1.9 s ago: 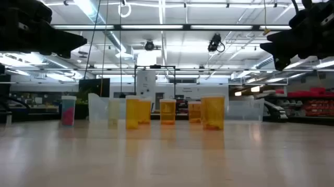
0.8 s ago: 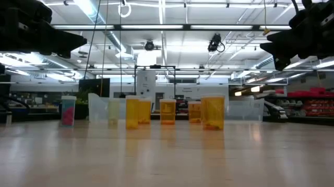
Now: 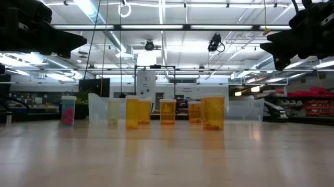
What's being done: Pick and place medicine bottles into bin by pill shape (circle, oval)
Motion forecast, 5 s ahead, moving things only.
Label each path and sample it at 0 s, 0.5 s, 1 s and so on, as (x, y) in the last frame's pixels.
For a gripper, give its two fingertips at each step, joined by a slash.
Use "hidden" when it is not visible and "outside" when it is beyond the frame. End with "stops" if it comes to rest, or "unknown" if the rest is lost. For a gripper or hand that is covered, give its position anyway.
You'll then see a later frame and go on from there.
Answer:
robot's left gripper: (87, 43)/(83, 41) (87, 43)/(83, 40) (87, 41)/(83, 36) (84, 42)/(81, 37) (84, 59)/(82, 54) (73, 79)/(72, 69) (59, 87)/(55, 81) (50, 104)/(45, 103) (61, 117)/(58, 118) (67, 117)/(65, 118) (67, 117)/(65, 118)

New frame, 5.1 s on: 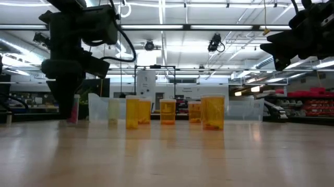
blue bottle with pink pills: (73, 109) (96, 86) (117, 78) (113, 97) hidden hidden hidden hidden hidden hidden hidden
robot's left gripper: (70, 115)/(69, 116) (94, 92)/(94, 91) (116, 85)/(117, 84) (112, 93)/(115, 93) (107, 112)/(109, 112) (106, 113)/(109, 114) (114, 106)/(117, 107) (110, 106)/(112, 107) (110, 106)/(111, 107) (110, 106)/(111, 107) (115, 100)/(116, 102)

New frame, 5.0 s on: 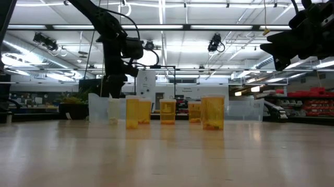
pale yellow pill bottle: (113, 112) (113, 112) (113, 112) (113, 112) (113, 112) (113, 112) (113, 111) (115, 105) (123, 95) (127, 95) (125, 99)
robot's left gripper: (115, 100)/(116, 102) (122, 96)/(123, 95) (120, 95)/(121, 93) (119, 95)/(121, 91) (122, 100)/(123, 98) (115, 108)/(115, 107) (115, 107)/(114, 107) (117, 102)/(115, 101) (131, 86)/(131, 85) (130, 89)/(132, 89) (126, 99)/(128, 99)

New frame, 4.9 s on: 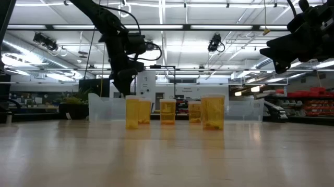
robot's left gripper: (125, 98)/(127, 99) (130, 102)/(133, 102) (129, 104)/(131, 105) (127, 104)/(130, 105) (131, 98)/(134, 100) (136, 91)/(137, 91) (138, 90)/(139, 88) (141, 87)/(142, 84) (152, 80)/(154, 73) (148, 99)/(146, 98) (137, 110)/(134, 111)

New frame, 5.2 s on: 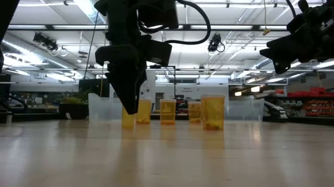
slim amber pill bottle: (128, 112) (127, 107) (123, 85) (127, 83) (131, 86) (129, 88) (116, 90) (112, 97) (107, 104) (103, 110) (103, 110)
robot's left gripper: (133, 111)/(130, 112) (130, 110)/(127, 110) (127, 87)/(125, 86) (130, 84)/(129, 84) (134, 87)/(135, 87) (130, 89)/(131, 89) (118, 90)/(118, 90) (105, 105)/(105, 105) (103, 107)/(103, 108) (104, 103)/(105, 104) (115, 83)/(117, 79)

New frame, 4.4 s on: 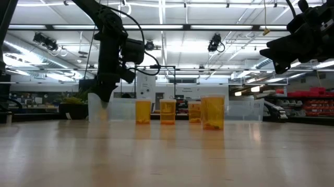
robot's left gripper: (103, 106)/(104, 107) (114, 87)/(116, 85) (107, 74)/(108, 67) (66, 66)/(64, 60) outside outside outside outside outside outside outside

